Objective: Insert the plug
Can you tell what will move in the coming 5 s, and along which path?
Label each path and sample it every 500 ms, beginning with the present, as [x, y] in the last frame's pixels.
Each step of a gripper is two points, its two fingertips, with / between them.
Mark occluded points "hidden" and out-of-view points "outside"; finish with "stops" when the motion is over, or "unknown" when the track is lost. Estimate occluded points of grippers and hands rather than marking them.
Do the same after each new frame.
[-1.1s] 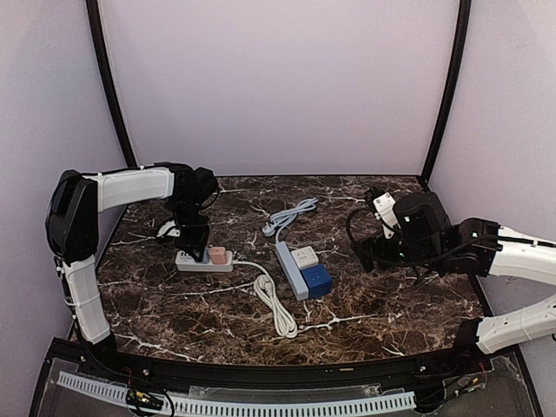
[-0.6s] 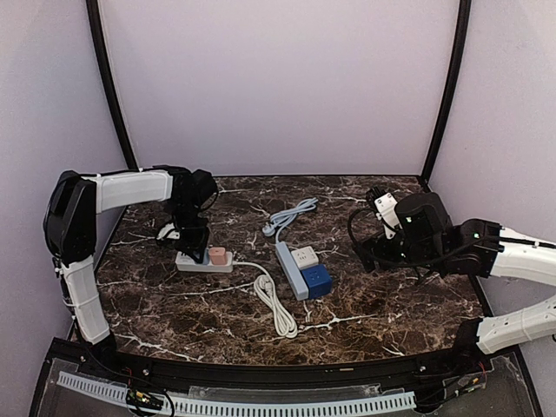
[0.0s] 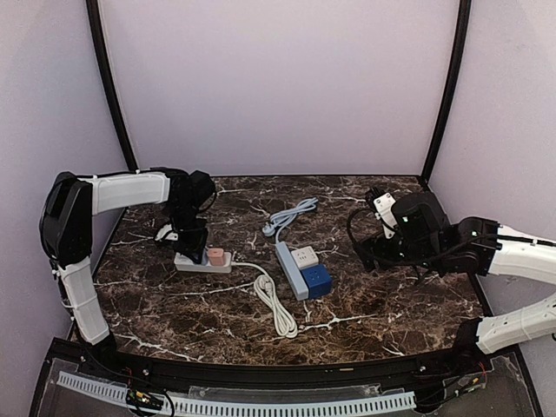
robot's left gripper: [197, 262]/[199, 255] [185, 272]/[194, 247] [167, 257]/[176, 227] [124, 249]/[140, 216] [93, 224]/[122, 200] [100, 217]/[135, 216] [104, 225]/[136, 224] [110, 226]/[140, 223] [115, 227]/[144, 224] stops
robot's right gripper: [354, 245]/[388, 226] [357, 241]/[391, 223] [354, 238]/[389, 219] [345, 227]/[379, 207] [343, 226]/[376, 204] [332, 240]/[361, 215] [341, 246]/[369, 224] [390, 217]/[422, 210] [398, 218]/[427, 214] [405, 213]/[433, 210] [406, 215]/[434, 212]

